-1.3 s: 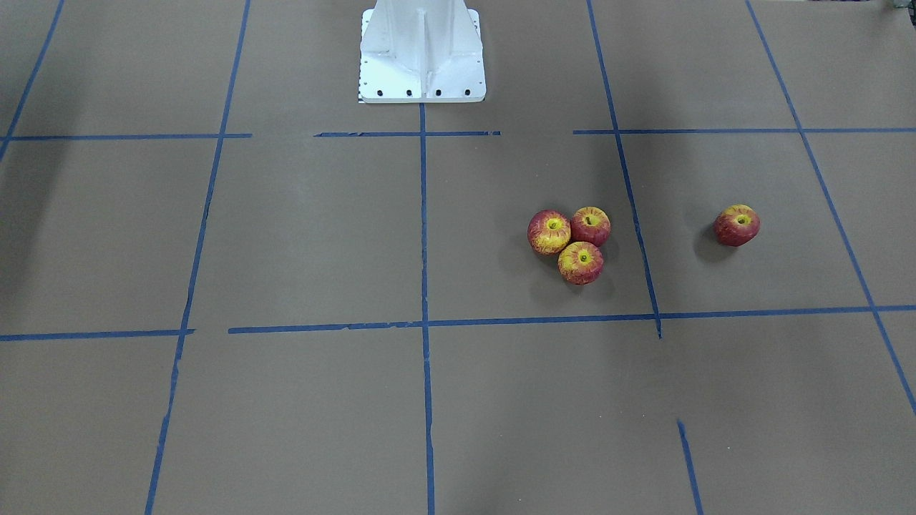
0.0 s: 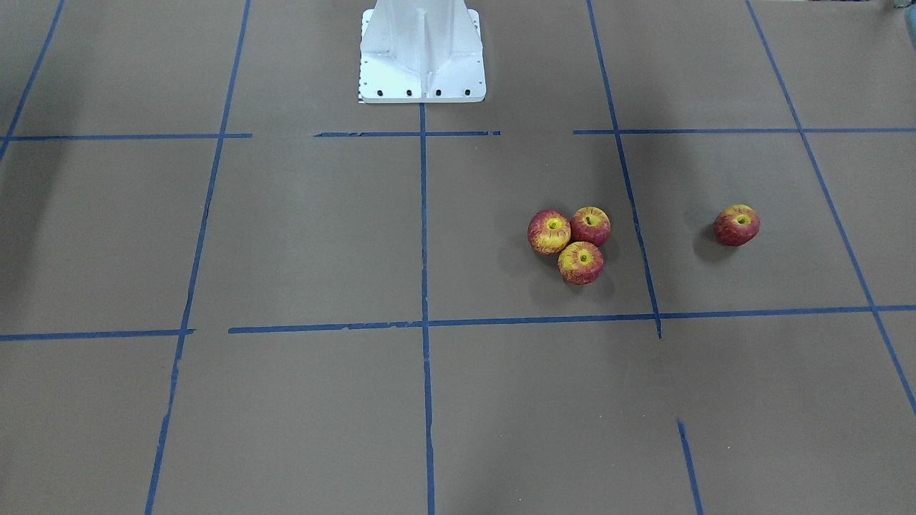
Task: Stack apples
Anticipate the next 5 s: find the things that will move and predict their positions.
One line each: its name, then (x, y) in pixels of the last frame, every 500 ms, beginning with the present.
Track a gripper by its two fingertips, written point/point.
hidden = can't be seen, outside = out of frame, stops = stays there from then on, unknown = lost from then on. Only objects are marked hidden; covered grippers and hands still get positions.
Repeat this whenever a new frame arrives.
red apple: (737, 225) (737, 225) (737, 225) (737, 225) (737, 225) (737, 225) (737, 225) (736, 225) (717, 226) (678, 228) (639, 230)
robot's left gripper: outside (875, 219)/(820, 215) (797, 228)/(748, 225) (783, 230)/(735, 227) (773, 228)/(726, 225) (762, 226)/(715, 223) (759, 226)/(714, 223) (747, 228)/(713, 226) (736, 223)/(702, 219) (701, 226)/(665, 226) (653, 231)/(617, 236)

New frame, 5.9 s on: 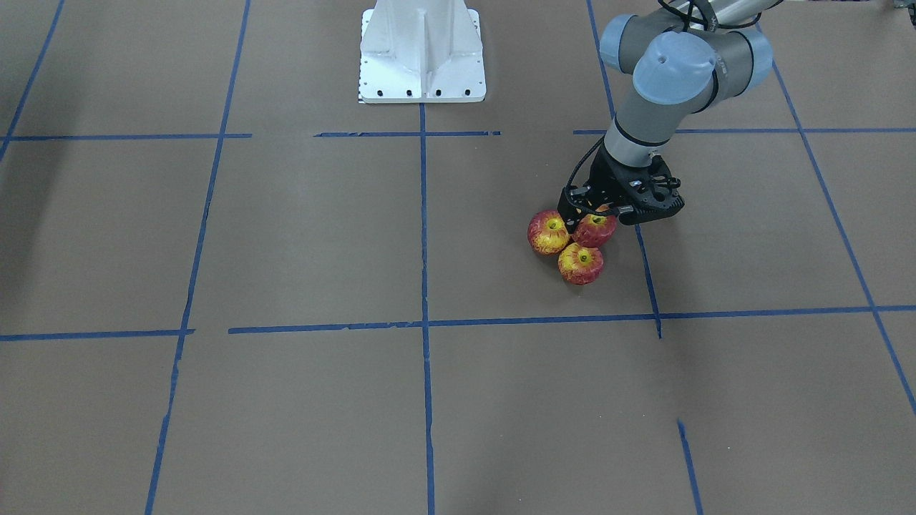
robot's left gripper: (604, 222)/(569, 229) (598, 221)/(564, 229) (597, 221)/(562, 228) (600, 219)/(560, 227) (607, 216)/(561, 225) (656, 231)/(605, 237) (794, 239)/(734, 234) (915, 199)/(855, 187) outside/(890, 151) outside outside

